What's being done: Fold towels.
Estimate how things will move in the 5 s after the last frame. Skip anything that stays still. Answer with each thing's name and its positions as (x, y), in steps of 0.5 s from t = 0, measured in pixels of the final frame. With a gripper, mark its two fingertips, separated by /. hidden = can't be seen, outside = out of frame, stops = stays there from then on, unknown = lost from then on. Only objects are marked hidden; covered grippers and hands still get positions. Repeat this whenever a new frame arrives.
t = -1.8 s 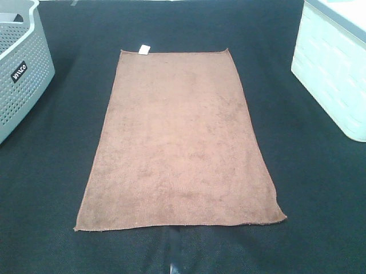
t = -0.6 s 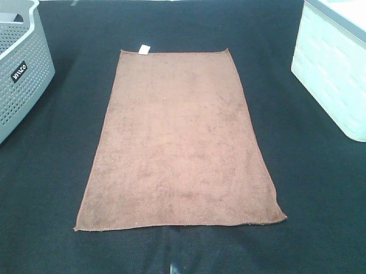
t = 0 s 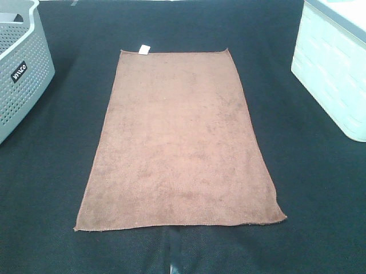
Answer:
left gripper: outside outside outside outside outside outside outside outside (35, 166)/(15, 191) (70, 186)/(42, 210) (96, 186)/(68, 207)
right gripper: outside outside outside outside outside outside outside outside (322, 170)/(349, 181) (283, 175)/(320, 187) (258, 181)/(293, 194)

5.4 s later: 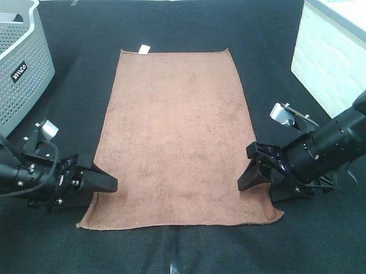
brown towel: (178, 143) (177, 143) (173, 146) (174, 173) (173, 144) (171, 117) (170, 101) (172, 93) (173, 98) stops
left gripper: (117, 186)/(89, 204) (99, 193)/(97, 197) (80, 193)/(79, 198) (65, 236)/(64, 242) (69, 172)/(67, 177) (81, 94)/(79, 98) (96, 58)/(95, 61) (108, 50)/(108, 53) (119, 53)/(114, 57) (122, 58)/(106, 64) (114, 70)/(91, 80)
right gripper: (239, 187)/(272, 199) (255, 195)/(259, 198) (262, 195)/(265, 199) (279, 239)/(282, 244) (265, 167)/(267, 171) (243, 91)/(246, 94) (232, 56)/(235, 58) (229, 51)/(231, 53) (223, 59)/(230, 61) (219, 64)/(240, 66) (224, 76)/(255, 81)

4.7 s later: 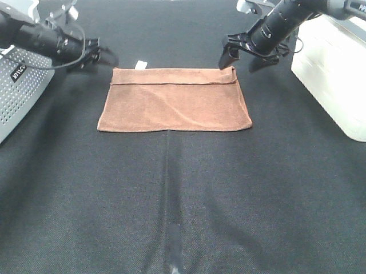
brown towel: (174, 100) (174, 100) (174, 100) (174, 100) (173, 100) (174, 100) (170, 110) (167, 110) (164, 104) (164, 100) (166, 101)
left gripper: (117, 62)/(95, 70) (111, 77)/(87, 89) (105, 105)/(79, 118) (118, 113)/(91, 124) (121, 114)/(98, 122) (116, 124)/(112, 126) (100, 133)/(97, 136) (95, 121)/(92, 124) (92, 101)/(89, 103) (94, 90)/(91, 92) (102, 94)/(100, 96)
right gripper: (221, 67)/(250, 71) (227, 84)/(259, 91) (232, 100)/(264, 107) (228, 113)/(259, 120) (220, 116)/(246, 118) (232, 120)/(237, 120) (240, 122)/(244, 122) (239, 113)/(243, 114) (234, 97)/(236, 98) (228, 88)/(231, 89) (225, 89)/(232, 91)

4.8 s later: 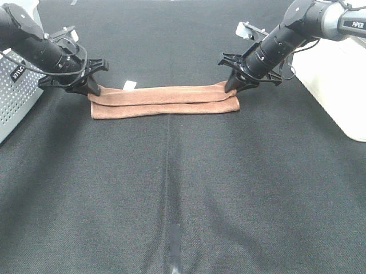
brown towel: (165, 101) (167, 101) (168, 102) (168, 101) (159, 94) (162, 94) (171, 97) (175, 99) (175, 100) (177, 99) (178, 99)
left gripper: (100, 92)/(97, 95) (106, 97)/(103, 99) (112, 101)/(109, 103) (119, 98)/(116, 100) (131, 67)/(128, 70) (164, 64)/(151, 69) (178, 54)/(152, 64) (138, 10)/(105, 27) (122, 10)/(91, 27) (122, 14)/(90, 30) (118, 27)/(84, 39)
right gripper: (226, 90)/(229, 91) (224, 88)/(236, 91) (221, 85)/(244, 91) (220, 81)/(250, 89) (222, 67)/(253, 75) (224, 60)/(255, 68) (212, 50)/(242, 62) (175, 40)/(202, 61) (154, 65)/(175, 87) (184, 83)/(208, 99) (207, 65)/(235, 76)

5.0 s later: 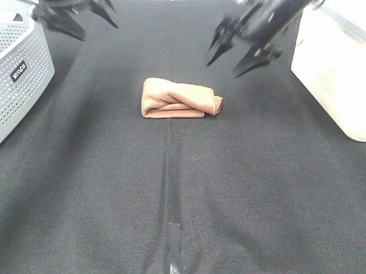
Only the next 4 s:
right gripper: (207, 65)/(235, 76) (248, 58)/(284, 68) (284, 53)/(327, 62) outside outside outside outside outside outside

